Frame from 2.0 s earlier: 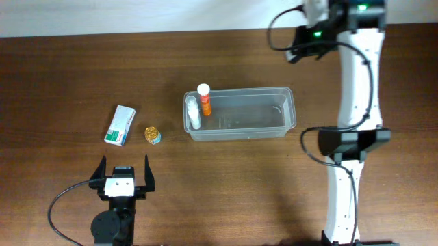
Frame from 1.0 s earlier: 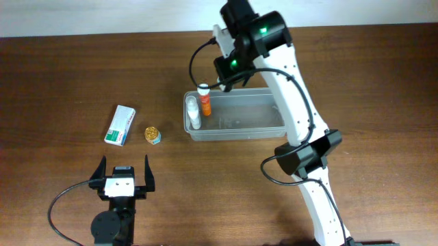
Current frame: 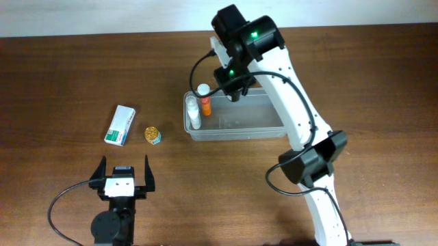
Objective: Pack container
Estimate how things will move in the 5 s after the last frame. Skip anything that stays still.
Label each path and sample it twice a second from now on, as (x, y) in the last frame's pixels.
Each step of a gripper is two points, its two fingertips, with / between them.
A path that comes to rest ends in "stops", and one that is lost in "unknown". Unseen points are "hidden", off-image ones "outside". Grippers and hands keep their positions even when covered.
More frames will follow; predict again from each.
dark bottle with white cap: (233, 92) (241, 103) (234, 98) (227, 98) (228, 103) (227, 102) (226, 103) (226, 103) stops
robot's right gripper: (228, 91)/(235, 88) (235, 101)/(242, 98) (229, 96)/(236, 93) (223, 97)/(230, 95) (223, 102)/(230, 100) (222, 101)/(229, 100) (219, 103)/(226, 102) (218, 103)/(225, 102) (222, 107)/(229, 105) stops

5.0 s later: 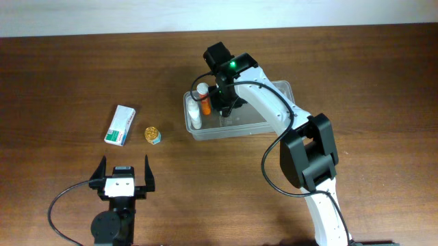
robot's right gripper: (220, 107)/(228, 105) (218, 107)/(229, 105) (217, 101)/(229, 99) (255, 61)/(270, 60) (312, 80)/(328, 81) (294, 91)/(309, 89) (286, 100)/(298, 97) (288, 105)/(292, 105) (289, 106)/(290, 106) stops

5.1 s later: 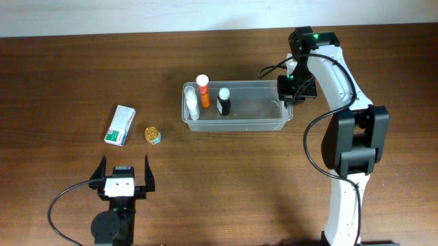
robot's left gripper: (106, 158)/(145, 157) (106, 158)/(145, 157) (106, 158)/(145, 157) (106, 158)/(145, 157) (106, 158)/(145, 157) (106, 158)/(145, 157) (106, 158)/(145, 157) (105, 150)/(146, 151) (86, 127)/(131, 131) (88, 98)/(128, 104) (102, 114)/(135, 119)
robot's right gripper: (286, 105)/(287, 105) (288, 104)/(289, 104) (288, 102)/(296, 102) (290, 90)/(301, 90) (305, 61)/(339, 65) (368, 63)/(401, 77) (381, 65)/(414, 81) stops

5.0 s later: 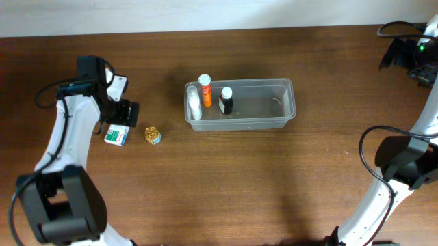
white and green medicine box: (120, 125) (120, 125) (120, 125) (120, 125) (120, 125) (118, 125) (114, 122) (109, 113) (111, 73) (183, 58) (232, 79)
robot's left gripper: (102, 114)/(135, 119) (99, 119)/(129, 124) (104, 124)/(132, 129) (105, 123)/(134, 128) (105, 125)/(133, 130) (105, 125)/(133, 130) (113, 126)/(126, 129) (108, 117)/(119, 118) (110, 75)/(121, 76) (177, 54)/(187, 59) (251, 75)/(258, 86)

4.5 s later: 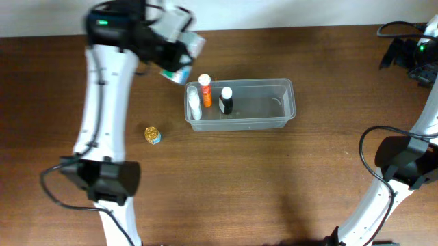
white and green medicine box: (183, 58) (232, 79) (262, 94) (257, 105) (254, 111) stops
robot's left gripper: (177, 54)/(187, 59) (251, 75)/(258, 86) (262, 86)/(266, 98) (261, 92)/(265, 105) (261, 94)/(265, 107) (260, 81)/(266, 95) (198, 57)/(217, 72) (122, 50)/(166, 53) (125, 104)/(162, 104) (132, 122)/(164, 119) (135, 133)/(166, 129)

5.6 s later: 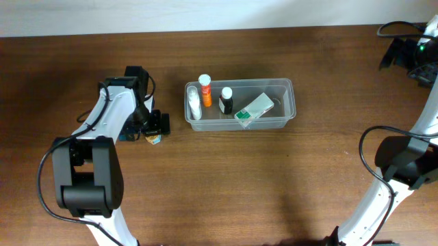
small jar with gold lid: (153, 135) (153, 135) (153, 135) (153, 135) (153, 135) (153, 135) (152, 135) (152, 136) (151, 136) (151, 137) (148, 123)
robot's left gripper: (137, 140)/(167, 136) (138, 140)/(168, 135) (138, 141)/(168, 137) (138, 141)/(168, 137) (140, 141)/(166, 137) (143, 141)/(164, 138) (143, 144)/(164, 141) (145, 142)/(162, 140) (146, 142)/(161, 140) (147, 142)/(160, 141) (142, 122)/(155, 120)

